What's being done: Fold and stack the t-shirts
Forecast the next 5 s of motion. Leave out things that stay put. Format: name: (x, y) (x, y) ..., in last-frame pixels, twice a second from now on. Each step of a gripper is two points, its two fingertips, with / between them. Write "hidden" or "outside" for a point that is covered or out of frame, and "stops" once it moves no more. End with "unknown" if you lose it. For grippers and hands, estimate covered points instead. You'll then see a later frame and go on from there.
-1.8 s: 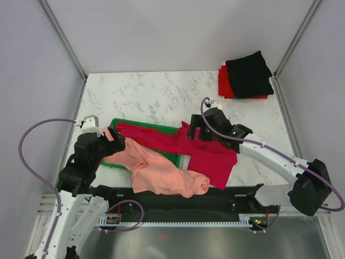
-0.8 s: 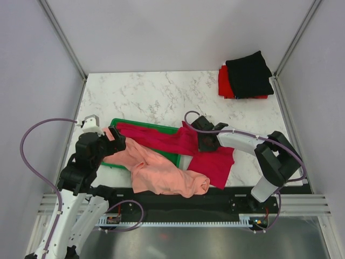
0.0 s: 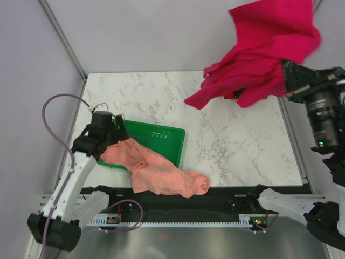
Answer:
crimson t-shirt: (264, 55) (245, 131) (238, 131) (231, 131) (226, 133) (223, 136) (223, 139) (202, 123) (185, 114) (185, 124) (186, 134)
peach t-shirt: (154, 169) (154, 169) (133, 151) (113, 133) (103, 125) (101, 126) (98, 127) stops
green plastic tray: (143, 146) (143, 146) (117, 143) (92, 139) (81, 136) (80, 134) (77, 134) stops
robot's left gripper: (106, 139)/(125, 133) (100, 148)/(115, 140) (104, 148)/(106, 147) (85, 170)/(85, 162) (80, 164)/(81, 145) (89, 139)/(94, 122) (127, 133)/(139, 123) (94, 135)/(103, 120) (94, 126)/(104, 113) (105, 136)/(117, 125) (119, 148)/(132, 140)
robot's right gripper: (280, 59)/(280, 59) (250, 94)/(250, 94) (252, 100)/(252, 100) (243, 100)/(243, 100) (234, 105)/(234, 105) (232, 108)/(232, 108) (236, 114)/(236, 114) (203, 109)/(203, 109) (216, 73)/(216, 73) (226, 133)/(241, 141) (219, 166)/(233, 172)

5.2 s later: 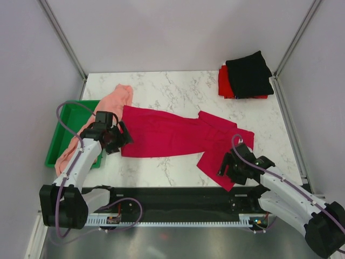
crimson t-shirt: (187, 139) (186, 138) (185, 138) (185, 137) (185, 137) (185, 137) (182, 134) (179, 132) (181, 125) (204, 126) (190, 147)
robot's left gripper: (119, 150)/(133, 142) (119, 147)/(133, 140) (123, 135)/(133, 130) (128, 138)/(135, 134) (126, 130)/(133, 127) (129, 133)/(136, 130) (133, 132)/(136, 130) (133, 127)/(133, 127) (119, 92)/(119, 92) (75, 90)/(75, 90) (73, 67)/(73, 67)
robot's right gripper: (217, 175)/(230, 181) (220, 173)/(220, 173) (221, 163)/(221, 163) (217, 167)/(217, 167) (217, 167)/(217, 167) (217, 167)/(217, 167) (217, 167)/(217, 167) (217, 167)/(217, 167) (237, 113)/(237, 113) (339, 108)/(339, 108) (336, 48)/(336, 48)

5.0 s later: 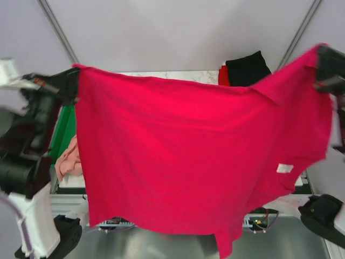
crimson t-shirt: (189, 148) (174, 152) (176, 148) stops
robot's left gripper: (78, 65)/(78, 65) (109, 118)/(121, 110) (111, 119)/(124, 112) (109, 138)/(122, 133) stops
robot's right gripper: (318, 43)/(318, 43) (211, 81)/(228, 80) (202, 96)/(219, 98) (195, 90)/(207, 93) (196, 88)/(208, 91) (192, 84)/(203, 88) (182, 62)/(189, 68) (196, 90)/(202, 92) (191, 99)/(196, 101) stops

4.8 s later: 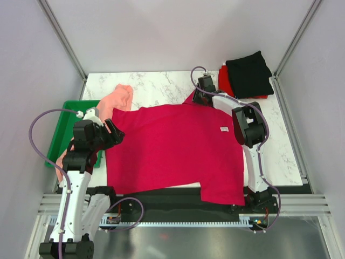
crimson t-shirt: (176, 148) (176, 148) (176, 148) (176, 148) (176, 147) (176, 146) (176, 146) (176, 146) (180, 131) (182, 124) (182, 124)
robot's left gripper: (112, 138)/(124, 133) (112, 138)/(123, 133) (112, 138)/(123, 133) (112, 138)/(123, 133) (112, 138)/(123, 133) (112, 138)/(123, 133) (112, 138)/(124, 133) (133, 144)/(144, 139) (143, 118)/(152, 114) (140, 108)/(151, 102) (117, 140)/(127, 133)
robot's right gripper: (194, 100)/(200, 102) (192, 98)/(197, 99) (194, 99)/(200, 100) (196, 100)/(196, 100) (194, 95)/(194, 95) (172, 87)/(181, 88) (186, 82)/(200, 83) (198, 116)/(212, 118) (203, 97)/(215, 102) (198, 86)/(210, 90) (207, 118)/(223, 121)

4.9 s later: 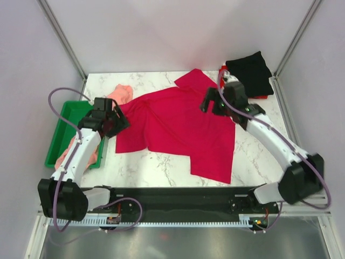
robot's left gripper: (118, 133)/(129, 125) (114, 150)/(121, 143) (116, 148)/(118, 146) (119, 143)/(119, 143) (119, 138)/(119, 138) (108, 137)/(108, 137) (109, 143)/(109, 143) (113, 140)/(113, 140) (116, 134)/(116, 134) (114, 135)/(120, 128) (111, 138)/(120, 129)
robot's right gripper: (201, 107)/(217, 110) (220, 153)/(234, 159) (221, 166)/(234, 173) (219, 175)/(223, 177) (226, 169)/(226, 169) (243, 160)/(243, 160) (249, 156)/(249, 156) (235, 131)/(235, 131) (236, 122)/(236, 122) (236, 117)/(240, 119) (238, 126)/(249, 135)

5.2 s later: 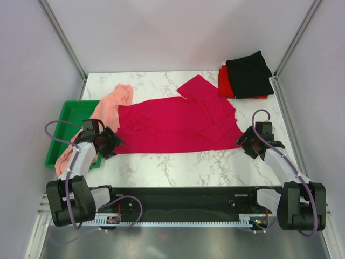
crimson t-shirt: (181, 122) (181, 122) (184, 110) (185, 125) (189, 133) stops
robot's left gripper: (116, 153)/(124, 144) (118, 152)/(124, 145) (118, 132)/(118, 132) (125, 157)/(125, 157) (127, 160)/(128, 157) (117, 148)/(125, 137) (112, 142)/(123, 134) (111, 142)/(122, 135) (112, 143)/(123, 136) (115, 141)/(125, 136) (123, 107)/(130, 104)
robot's right gripper: (236, 143)/(245, 151) (238, 141)/(243, 146) (246, 121)/(246, 121) (251, 146)/(251, 146) (250, 159)/(253, 167) (240, 109)/(252, 122) (201, 81)/(215, 84) (202, 84)/(214, 84) (206, 86)/(210, 86) (207, 88)/(207, 88) (205, 90)/(205, 90)

